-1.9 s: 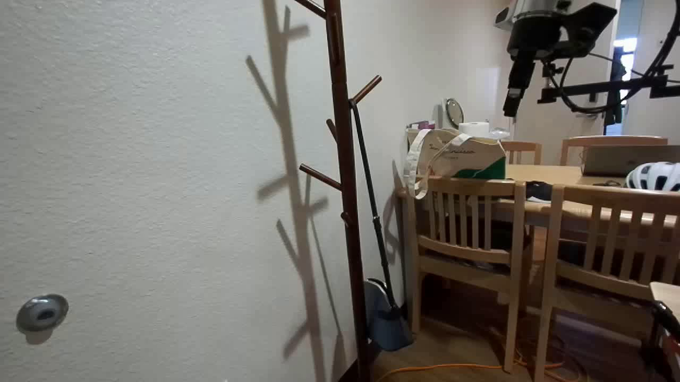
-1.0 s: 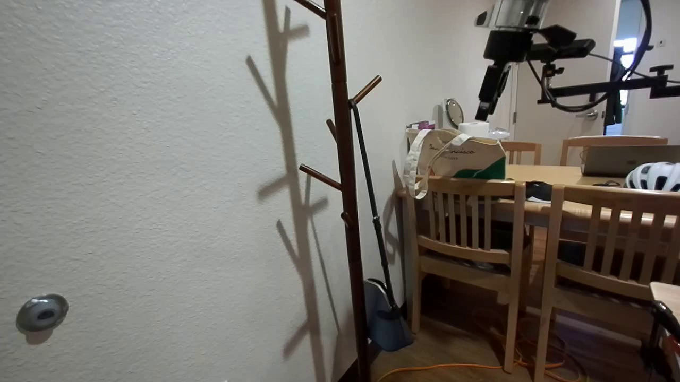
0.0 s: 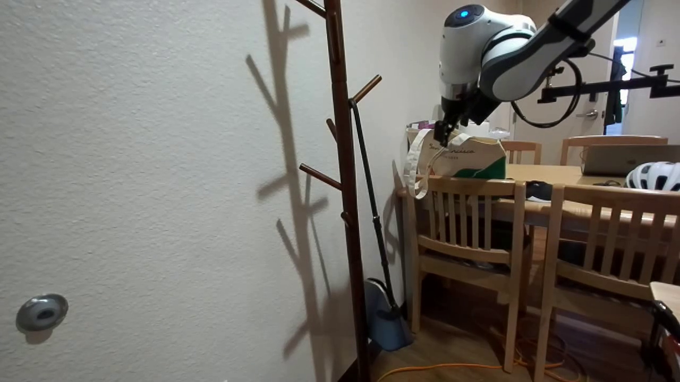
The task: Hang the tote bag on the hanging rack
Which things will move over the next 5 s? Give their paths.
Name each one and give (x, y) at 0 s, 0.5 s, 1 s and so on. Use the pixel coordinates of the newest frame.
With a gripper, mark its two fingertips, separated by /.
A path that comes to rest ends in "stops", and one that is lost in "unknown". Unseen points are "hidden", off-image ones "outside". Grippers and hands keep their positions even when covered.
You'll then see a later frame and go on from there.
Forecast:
gripper: (463, 126)/(444, 145) (459, 124)/(443, 145) (447, 127)/(435, 149) (448, 132)/(436, 154) (444, 136)/(435, 159) (449, 138)/(443, 160) (451, 136)/(446, 159) (446, 142)/(445, 164) (443, 141)/(445, 163) (445, 144)/(448, 165) (446, 149)/(448, 162)

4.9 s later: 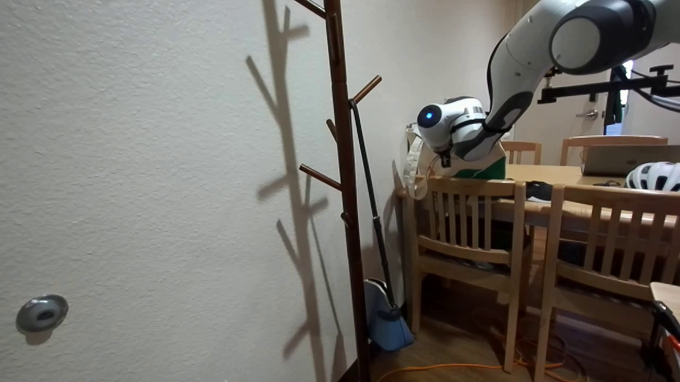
cream and green tote bag: (457, 158) (457, 158) (457, 159) (453, 160) (452, 159) (452, 159) (447, 155) (432, 156) (397, 179) (407, 171) (398, 157)
gripper: (446, 148)/(448, 163) (447, 154)/(447, 158) (449, 160)/(449, 161) (444, 154)/(443, 155) (435, 146)/(434, 146) (427, 137)/(426, 138) (413, 131)/(412, 132) (396, 116)/(395, 117) (389, 114)/(388, 115) (388, 113)/(387, 113) (385, 92)/(384, 93)

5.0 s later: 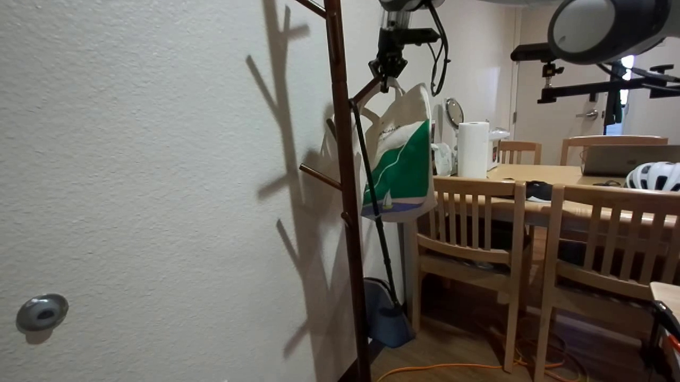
cream and green tote bag: (398, 157) (413, 146) (417, 137) (417, 131) (409, 130) (399, 130) (396, 132) (405, 137) (415, 143) (431, 151) (445, 158)
gripper: (385, 92)/(384, 93) (387, 85)/(386, 85) (382, 69)/(381, 69) (389, 66)/(388, 66) (389, 65)/(388, 65) (377, 63)/(375, 63) (375, 61)/(374, 61) (386, 71)/(385, 71) (388, 75)/(387, 75) (405, 80)/(404, 80) (412, 84)/(411, 84)

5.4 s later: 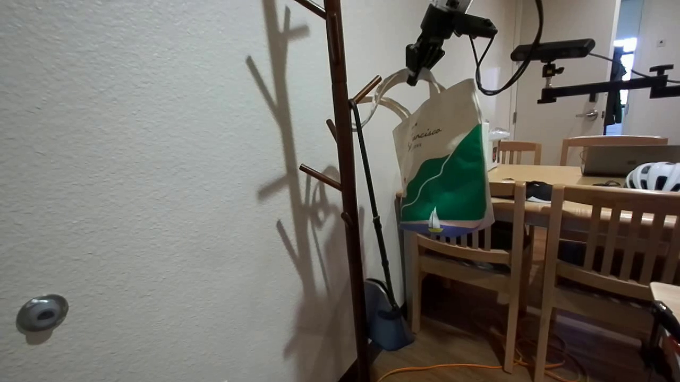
cream and green tote bag: (442, 159) (422, 157) (408, 155) (409, 155) (407, 153) (404, 152) (401, 151) (400, 151) (406, 154) (413, 157) (429, 163)
gripper: (411, 84)/(410, 85) (394, 80)/(393, 80) (377, 80)/(376, 80) (375, 79)/(374, 79) (382, 79)/(380, 79) (381, 74)/(380, 74) (367, 65)/(365, 65) (365, 81)/(364, 81) (370, 82)/(368, 82) (377, 81)/(376, 82) (391, 77)/(390, 78)

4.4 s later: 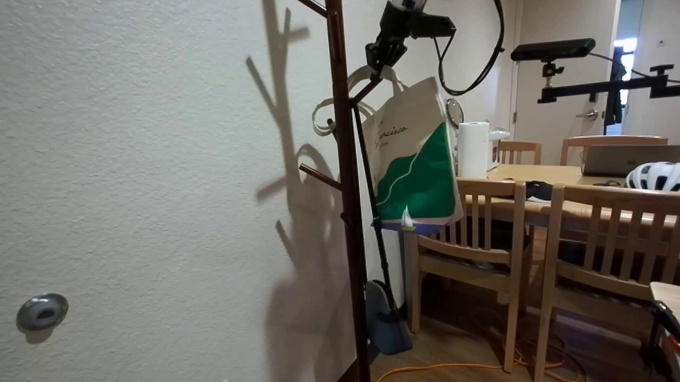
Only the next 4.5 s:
cream and green tote bag: (410, 156) (426, 161) (442, 167) (456, 193) (454, 198) (401, 234) (388, 229) (400, 235) (399, 236) (394, 232)
gripper: (374, 82)/(373, 82) (387, 77)/(386, 77) (405, 85)/(404, 85) (428, 116)/(427, 117) (435, 125)/(434, 125) (442, 119)/(431, 123) (459, 94)/(440, 103) (482, 80)/(462, 90) (471, 92)/(456, 97) (472, 94)/(459, 98)

